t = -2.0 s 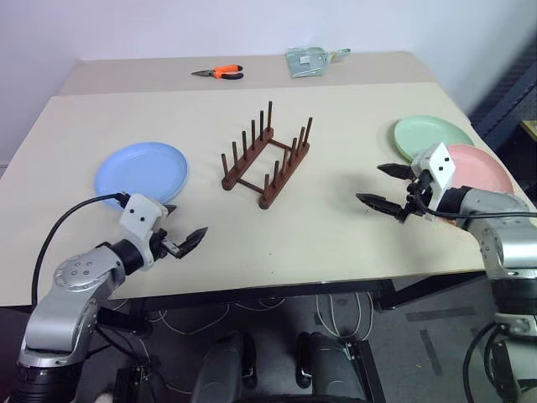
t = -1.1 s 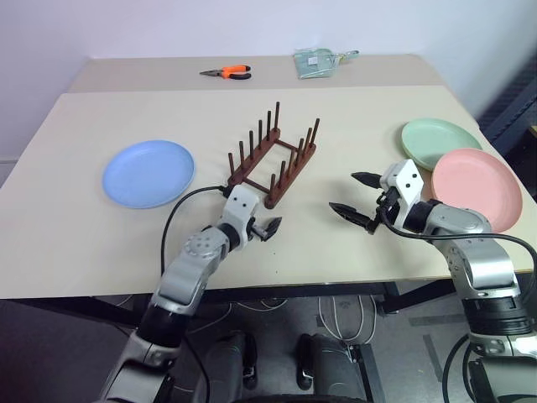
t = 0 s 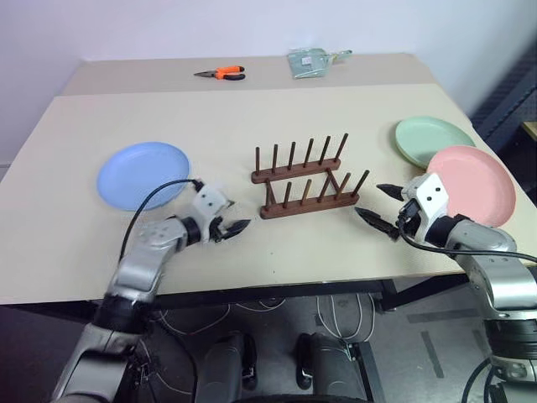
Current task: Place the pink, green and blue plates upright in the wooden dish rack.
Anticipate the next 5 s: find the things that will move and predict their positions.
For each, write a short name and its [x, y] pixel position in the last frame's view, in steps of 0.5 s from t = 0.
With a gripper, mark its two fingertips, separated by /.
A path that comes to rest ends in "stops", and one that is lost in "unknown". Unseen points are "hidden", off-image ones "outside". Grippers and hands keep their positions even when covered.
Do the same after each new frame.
wooden dish rack: [308, 181] [306, 171] [303, 159] stops
pink plate: [469, 185] [469, 185] [469, 185] [467, 178] [454, 153] [392, 65] [362, 98] [358, 124] [350, 124] stops
green plate: [434, 143] [434, 143] [434, 143] [438, 138] [443, 136] [442, 139] [446, 147] [446, 146] [441, 143] [442, 142] [448, 146]
left gripper: [235, 202]/[251, 220] [239, 207]/[248, 215] [247, 192]/[256, 196] [260, 195]/[267, 200] [268, 196]/[275, 201] [266, 193]/[272, 199] [264, 195]/[270, 200] [265, 196]/[271, 201] [266, 197]/[272, 203] [265, 199]/[271, 205] [266, 202]/[272, 208]
right gripper: [376, 186]/[354, 207] [373, 187]/[360, 200] [368, 177]/[355, 189] [412, 185]/[403, 195] [432, 166]/[429, 172] [391, 65]/[393, 69] [374, 75]/[375, 79] [396, 85]/[391, 89] [423, 139]/[411, 149] [428, 151]/[419, 160] [424, 148]/[410, 162]

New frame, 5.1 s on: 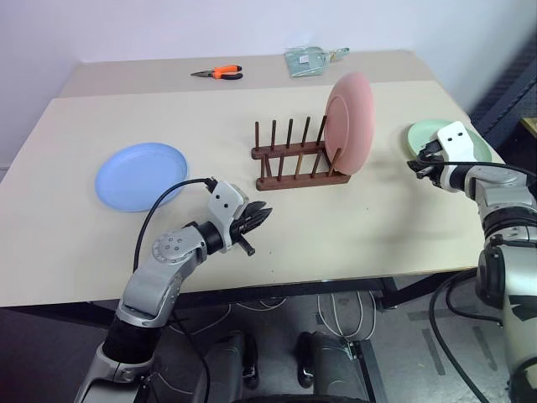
green plate: [449, 147] [446, 146] [451, 144] [450, 152] [408, 163] [361, 192] [323, 218] [325, 221] [325, 221] [334, 137] [329, 40]
left gripper: [266, 202]/[273, 208] [269, 202]/[275, 208] [267, 206]/[274, 212] [266, 206]/[273, 212] [267, 205]/[274, 211] [269, 204]/[276, 210] [268, 205]/[274, 211] [259, 203]/[265, 209] [249, 201]/[255, 206] [243, 200]/[249, 205] [240, 199]/[246, 204]
right gripper: [423, 148]/[407, 162] [419, 153]/[409, 172] [425, 154]/[418, 162] [424, 150]/[417, 157] [413, 163]/[400, 176] [406, 185]/[387, 208] [401, 181]/[386, 205] [384, 207]/[376, 229] [352, 243]/[353, 258] [354, 169]/[354, 174] [356, 59]/[357, 64]

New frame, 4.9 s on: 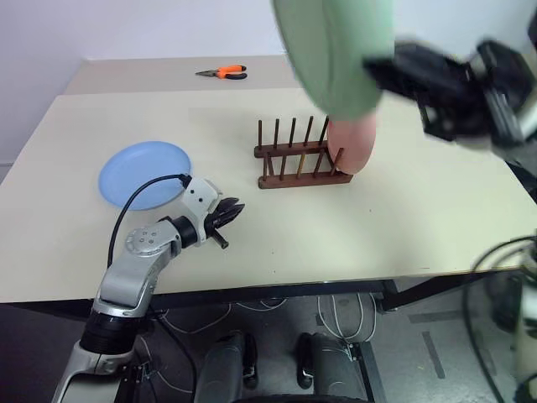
green plate: [333, 35] [315, 60] [311, 105] [308, 124] stops
blue plate: [142, 176] [142, 176] [142, 176] [142, 176] [142, 176] [153, 167] [178, 133] [216, 114] [235, 88] [253, 87] [258, 105]
left gripper: [239, 199]/[245, 204] [242, 200]/[248, 205] [243, 200]/[249, 207] [176, 151]/[215, 158] [102, 186]/[112, 175] [114, 185]/[117, 179] [131, 146]/[135, 139] [165, 126]/[170, 117] [161, 160]/[180, 158] [163, 186]/[191, 190] [167, 190]/[195, 194]
right gripper: [364, 60]/[366, 65] [322, 58]/[323, 62] [310, 80]/[310, 83] [335, 67]/[315, 96] [317, 87]/[298, 141] [284, 143]/[273, 191] [252, 155]/[248, 185] [224, 164]/[227, 170] [234, 110]/[236, 114] [246, 76]/[247, 80] [311, 112]/[302, 126]

